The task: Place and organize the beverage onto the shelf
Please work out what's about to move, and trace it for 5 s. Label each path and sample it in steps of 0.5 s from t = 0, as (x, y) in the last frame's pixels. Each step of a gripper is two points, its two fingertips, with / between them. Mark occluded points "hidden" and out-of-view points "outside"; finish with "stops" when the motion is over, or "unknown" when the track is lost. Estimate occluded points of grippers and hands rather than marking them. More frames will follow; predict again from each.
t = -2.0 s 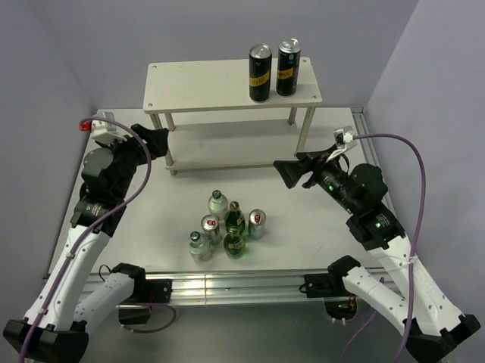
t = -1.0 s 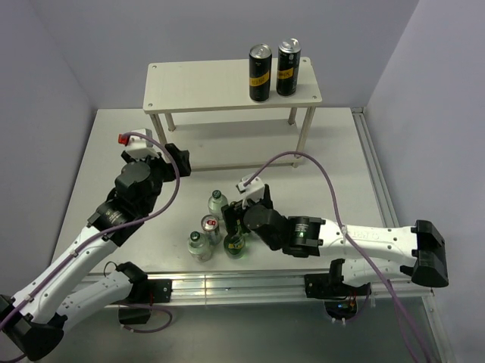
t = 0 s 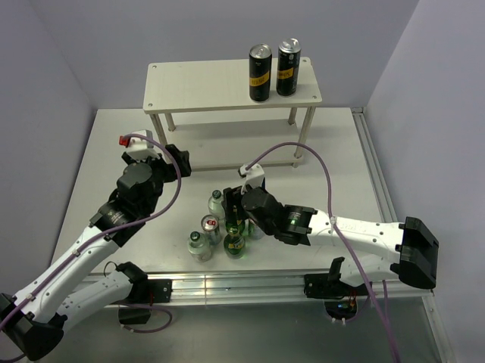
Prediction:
green glass bottle: (235, 220) (238, 219) (237, 217) (239, 199) (254, 160) (278, 140) (277, 135) (276, 134) (275, 134) hidden hidden
robot's right gripper: (223, 202)/(244, 194) (228, 207)/(241, 202) (231, 203)/(240, 200) (229, 187)/(238, 183) (253, 143)/(262, 142) (280, 123)/(289, 124) (281, 118)/(290, 120) (281, 118)/(289, 121) (272, 117)/(289, 122) (263, 119)/(288, 124) (258, 139)/(285, 143)

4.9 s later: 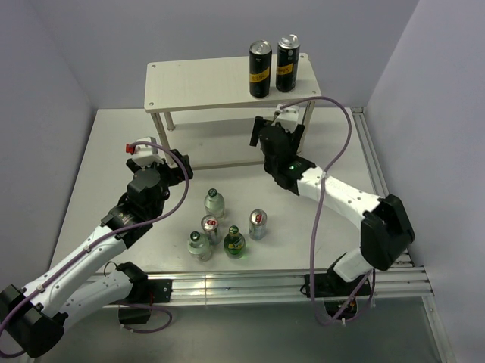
green glass bottle: (234, 243) (234, 243) (234, 243) (234, 243) (234, 242) (231, 215) (236, 167) (252, 140) (253, 138) (255, 134) (255, 133)
robot's left gripper: (160, 161)/(187, 156) (160, 162)/(187, 157) (158, 163)/(184, 157) (158, 164)/(185, 158) (158, 164)/(185, 159) (158, 165)/(184, 159) (156, 166)/(183, 160) (159, 166)/(186, 160) (150, 170)/(177, 160) (152, 170)/(178, 161) (154, 171)/(181, 163)
robot's right gripper: (260, 130)/(287, 135) (241, 209)/(268, 198) (218, 248)/(242, 231) (222, 238)/(242, 228) (226, 227)/(234, 224) (220, 215)/(229, 210) (238, 139)/(249, 138) (249, 119)/(258, 119) (252, 117)/(261, 117) (256, 113)/(265, 113) (253, 110)/(267, 111)

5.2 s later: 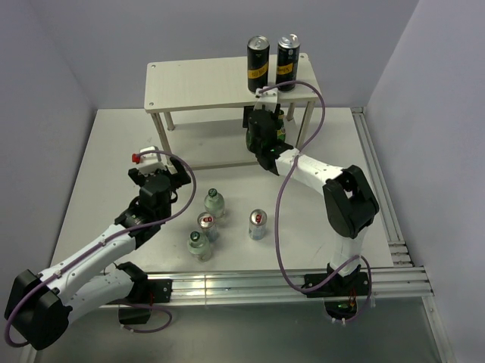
clear glass bottle: (214, 204) (214, 204) (214, 204) (214, 204) (214, 204) (214, 204) (217, 203) (208, 192) (199, 176) (180, 158) (183, 152)
robot's left gripper: (154, 170)/(181, 163) (155, 168)/(182, 162) (169, 165)/(196, 165) (196, 173)/(220, 179) (204, 186)/(225, 192) (206, 189)/(220, 191) (210, 184)/(217, 185) (205, 180)/(212, 180) (197, 156)/(205, 156) (173, 141)/(180, 140) (175, 134)/(183, 133)
robot's right gripper: (252, 110)/(269, 111) (242, 115)/(269, 116) (240, 121)/(269, 123) (251, 160)/(280, 159) (272, 173)/(300, 174) (275, 173)/(304, 174) (278, 175)/(306, 176) (280, 175)/(308, 177) (280, 177)/(308, 178) (278, 177)/(306, 178) (277, 177)/(304, 178)

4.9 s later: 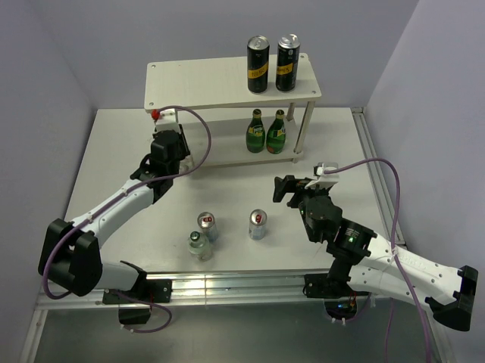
clear glass bottle: (182, 154) (186, 146) (186, 143) stops
robot's left gripper: (175, 137)/(182, 136) (178, 130)/(186, 129) (177, 127)/(185, 126) (173, 121)/(194, 119) (165, 116)/(194, 112) (171, 147)/(201, 147) (171, 198)/(194, 194) (185, 232)/(211, 230) (186, 232)/(211, 228) (188, 233)/(209, 231) (193, 232)/(202, 231)

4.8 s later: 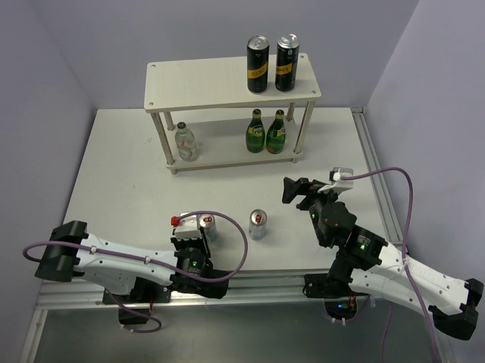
clear glass bottle: hidden hidden hidden hidden (195, 192) (201, 159) (206, 144) (209, 142) (206, 141) (206, 141) hidden
robot's left gripper: (193, 232)/(202, 231) (193, 232)/(202, 231) (193, 228)/(202, 228) (184, 205)/(194, 207) (182, 156)/(192, 156) (196, 129)/(205, 130) (203, 128)/(211, 128) (204, 128)/(212, 127) (199, 123)/(207, 122) (194, 117)/(213, 115) (197, 120)/(220, 119)

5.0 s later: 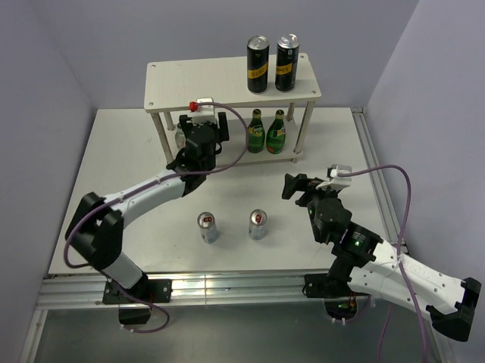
silver and blue can: (208, 227) hidden hidden hidden hidden hidden hidden hidden hidden hidden (172, 68)
robot's left gripper: (197, 121)/(220, 119) (198, 186)/(223, 187) (197, 219)/(222, 219) (200, 225)/(223, 225) (203, 223)/(218, 222) (219, 199)/(235, 200) (180, 108)/(199, 107) (170, 70)/(188, 70) (167, 71)/(185, 71) (160, 76)/(191, 76) (156, 92)/(191, 93)

